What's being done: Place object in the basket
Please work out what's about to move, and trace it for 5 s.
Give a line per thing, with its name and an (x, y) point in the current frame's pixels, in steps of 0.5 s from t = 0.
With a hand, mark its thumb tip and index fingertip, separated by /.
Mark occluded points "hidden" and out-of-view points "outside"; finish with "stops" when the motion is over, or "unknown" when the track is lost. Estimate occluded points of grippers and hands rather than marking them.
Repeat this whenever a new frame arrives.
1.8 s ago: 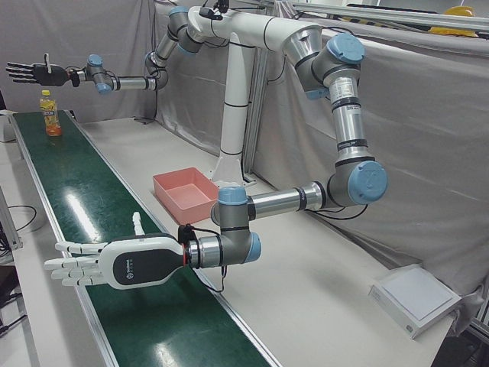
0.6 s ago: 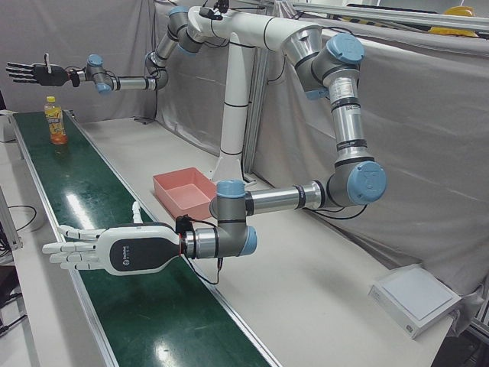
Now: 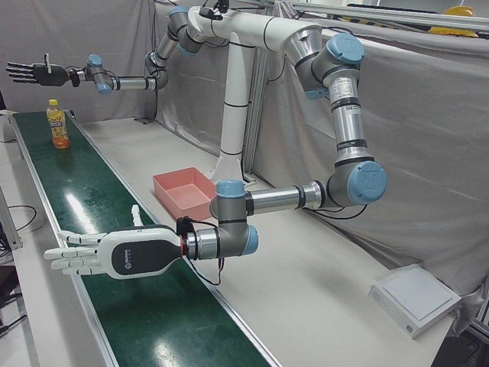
orange drink bottle with yellow cap: (58, 125) (61, 128) (63, 132) (65, 135) (68, 139) (70, 142) (72, 145) (76, 152) (80, 157) (83, 162) (86, 166)
right hand: (134, 206)/(58, 234) (136, 205)/(57, 234) (136, 205)/(58, 234) (137, 205)/(58, 234) (137, 205)/(58, 233) (136, 204)/(58, 232) (136, 204)/(57, 232) (134, 202)/(56, 229) (128, 193)/(49, 215) (124, 185)/(44, 205) (120, 177)/(40, 195)

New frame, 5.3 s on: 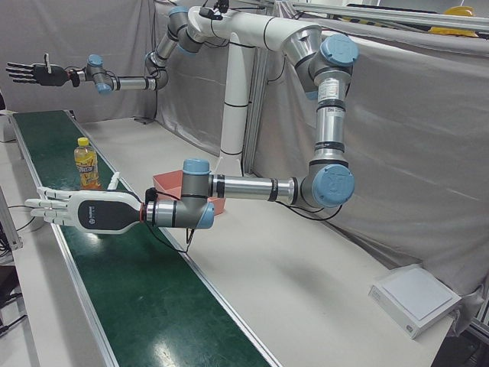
orange drink bottle with yellow cap: (87, 169) (91, 175) (95, 181) (99, 186) (103, 191) (102, 191) (110, 176) (122, 166) (140, 166) (159, 165) (173, 166)
right hand: (118, 173)/(37, 190) (119, 175)/(42, 193) (121, 175)/(45, 192) (122, 174)/(48, 189) (124, 173)/(51, 186) (124, 171)/(58, 182) (128, 158)/(84, 159) (136, 150)/(109, 145) (153, 150)/(130, 146) (169, 150)/(151, 147) (184, 151)/(165, 147)

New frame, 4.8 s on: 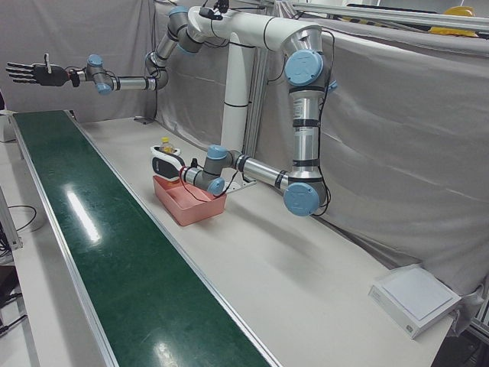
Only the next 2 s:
orange drink bottle with yellow cap: (169, 165) (178, 167) (188, 169) (197, 176) (205, 190)
right hand: (179, 151)/(163, 147) (192, 151)/(167, 148) (205, 151)/(172, 150) (213, 149)/(172, 149) (211, 145)/(165, 147)

